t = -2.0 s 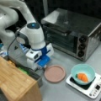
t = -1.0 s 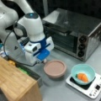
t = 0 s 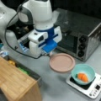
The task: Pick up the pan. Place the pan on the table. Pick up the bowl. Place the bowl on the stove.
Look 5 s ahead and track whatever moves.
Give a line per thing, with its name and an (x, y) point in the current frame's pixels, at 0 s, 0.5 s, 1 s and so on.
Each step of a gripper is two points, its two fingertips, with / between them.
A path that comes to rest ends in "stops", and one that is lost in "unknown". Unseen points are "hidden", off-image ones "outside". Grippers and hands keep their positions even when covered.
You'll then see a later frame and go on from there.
pink pan with white handle: (62, 63) (66, 60) (71, 66) (73, 78) (75, 89) (74, 95) (72, 97) (71, 98) hidden hidden hidden
gripper: (48, 55)/(50, 53) (51, 50)/(54, 49) (54, 55)/(57, 53) (55, 66)/(57, 64) (55, 78)/(58, 75) (53, 85)/(56, 82) (51, 93)/(53, 90) (51, 97)/(54, 94) outside/(56, 99) outside outside

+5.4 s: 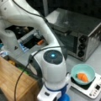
gripper: outside outside/(56, 99) outside/(55, 99) outside/(55, 99) outside/(56, 99) outside/(58, 95) outside/(59, 93) (49, 97)/(59, 86) (48, 84)/(58, 73) (49, 73)/(60, 64) (51, 61)/(61, 52)

